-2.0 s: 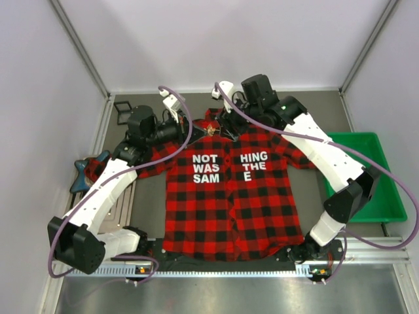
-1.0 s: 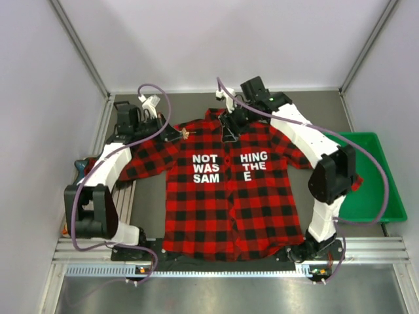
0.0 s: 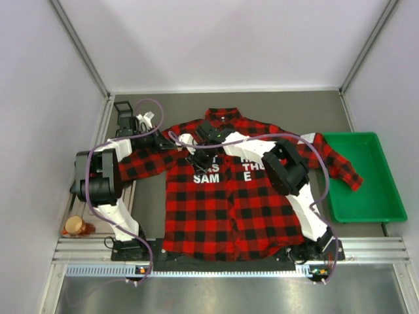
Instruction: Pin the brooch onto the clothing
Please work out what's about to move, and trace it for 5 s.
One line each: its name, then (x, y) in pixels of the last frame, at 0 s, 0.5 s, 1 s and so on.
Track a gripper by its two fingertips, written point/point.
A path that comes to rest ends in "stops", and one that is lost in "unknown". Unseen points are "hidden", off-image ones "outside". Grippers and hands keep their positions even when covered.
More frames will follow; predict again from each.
robot's right gripper: (195, 175)/(197, 171) (193, 184)/(195, 180) (191, 161)/(195, 155) (194, 151)/(201, 148) (190, 149)/(197, 147) (190, 150)/(192, 149) (191, 147)/(191, 147) stops

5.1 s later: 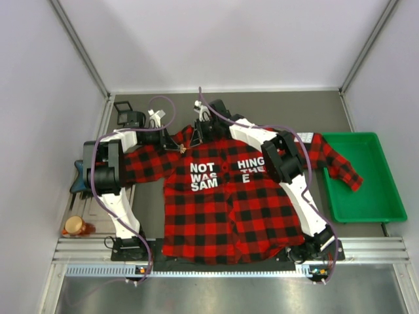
robot's right gripper: (190, 145)/(190, 145) (190, 146)/(190, 146) (190, 146)/(190, 146) (190, 146)/(190, 146) (190, 146)/(190, 145) (202, 136)/(203, 136) (199, 139)/(199, 139) (196, 150)/(196, 150) (193, 152)/(193, 152) (192, 151)/(192, 151) (187, 151)/(189, 151)

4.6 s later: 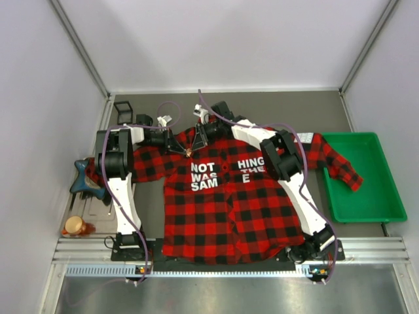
gold brooch: (189, 152) (189, 153) (189, 153) (190, 153) (190, 153) (191, 152) (191, 152) (190, 150) (190, 147) (189, 144) (190, 141)
robot's left gripper: (187, 153)/(187, 153) (187, 153)/(187, 153) (188, 153)/(188, 153) (188, 153)/(188, 153) (189, 153)/(189, 153) (190, 152)/(190, 152) (190, 152)/(190, 152) (190, 150)/(190, 150) (189, 147)/(189, 147) (183, 145)/(185, 144) (181, 137)/(185, 134)
robot's right gripper: (191, 150)/(191, 150) (187, 152)/(189, 151) (187, 143)/(190, 142) (200, 146)/(201, 146) (194, 150)/(197, 150) (193, 151)/(196, 151) (192, 151)/(193, 151) (191, 151)/(192, 151) (191, 148)/(191, 148) (191, 144)/(191, 144) (193, 143)/(193, 143)

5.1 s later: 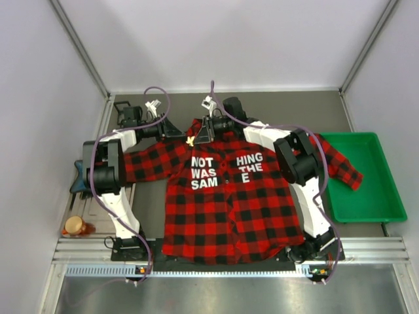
robot's left gripper: (182, 137)/(186, 134) (186, 139)/(190, 134) (189, 141)/(192, 136) (189, 144)/(192, 138) (190, 141)/(191, 139) (190, 142)/(191, 139) (190, 142)/(191, 140) (190, 138)/(191, 134) (187, 134)/(186, 131) (185, 136)/(185, 132) (183, 138)/(184, 136)

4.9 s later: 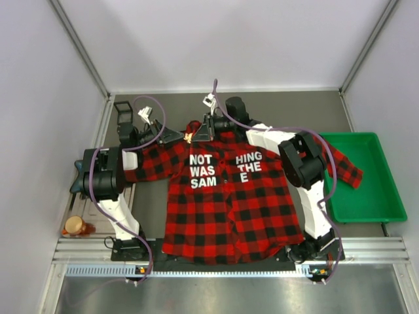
robot's left gripper: (183, 137)/(184, 134) (184, 140)/(185, 137) (187, 137)/(188, 136) (189, 140)/(189, 140) stops
robot's right gripper: (193, 139)/(193, 139) (193, 137)/(193, 137) (193, 138)/(193, 138) (195, 142)/(195, 141) (196, 143)/(196, 141) (195, 141)/(196, 139) (195, 142)/(197, 140) (201, 142)/(204, 139) (198, 140)/(200, 139) (195, 140)/(197, 139) (195, 141)/(195, 140)

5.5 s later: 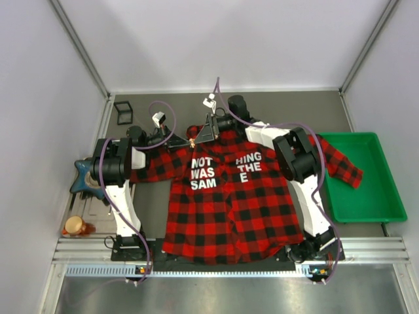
robot's left gripper: (191, 142)/(191, 142) (191, 141)/(191, 141) (191, 140)/(191, 140) (191, 141)/(191, 141) (190, 139)/(190, 139) (190, 137)/(190, 137) (191, 139)/(191, 139) (186, 144)/(186, 144) (200, 148)/(202, 151) (174, 128)/(182, 136) (174, 136)/(183, 141)
robot's right gripper: (194, 143)/(194, 143) (194, 143)/(194, 142) (193, 144)/(193, 144) (193, 144)/(193, 144) (193, 141)/(193, 141) (193, 139)/(193, 139) (195, 140)/(197, 139) (213, 138)/(218, 137) (234, 142)/(241, 140) (238, 124)/(246, 118) (231, 136)/(237, 129)

